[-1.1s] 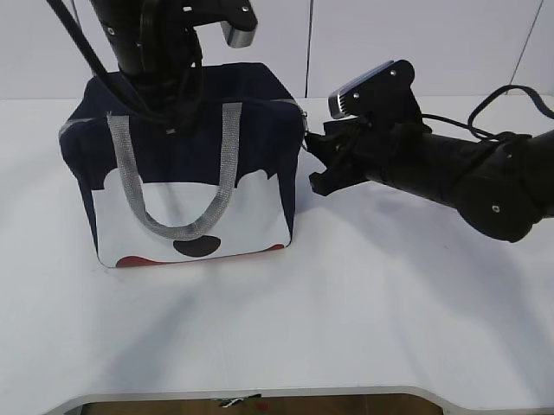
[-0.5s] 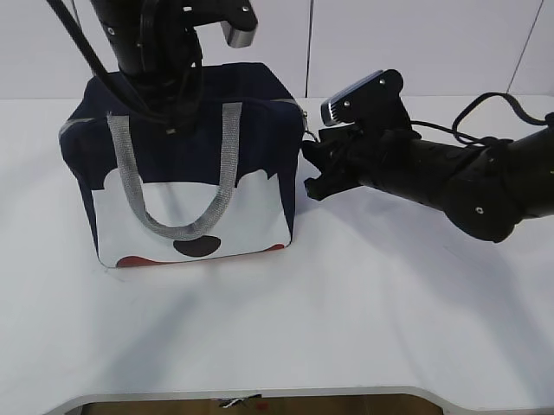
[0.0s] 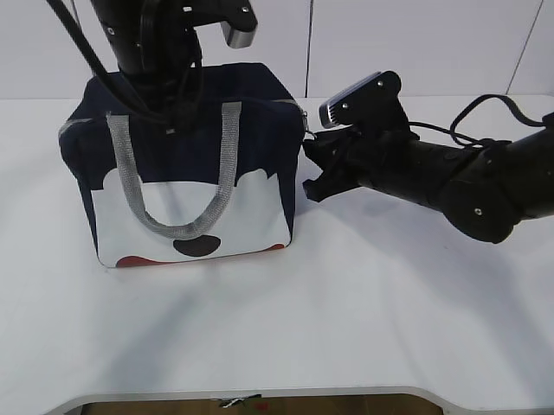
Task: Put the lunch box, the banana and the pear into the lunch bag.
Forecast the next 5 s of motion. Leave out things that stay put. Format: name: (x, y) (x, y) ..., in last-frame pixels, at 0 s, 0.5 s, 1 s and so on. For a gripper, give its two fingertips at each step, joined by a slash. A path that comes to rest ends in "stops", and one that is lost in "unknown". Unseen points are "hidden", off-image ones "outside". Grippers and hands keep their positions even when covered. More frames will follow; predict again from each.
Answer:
navy and white lunch bag: (183, 163) (183, 162) (180, 157) (170, 155) (168, 154) (167, 155) (169, 167) (170, 172) stops
robot's left gripper: (183, 125)/(184, 126) (180, 123)/(181, 124) (180, 117)/(180, 117) (169, 98)/(169, 99) (169, 100)/(170, 100) (170, 100)/(170, 100) (177, 109)/(178, 111) (165, 83)/(182, 117) outside outside outside
robot's right gripper: (309, 150)/(318, 143) (312, 145)/(313, 145) (311, 162)/(312, 161) (309, 174)/(310, 173) (302, 178)/(307, 175) (309, 172)/(326, 160) (374, 130)/(396, 117) (487, 85)/(517, 70) outside outside outside

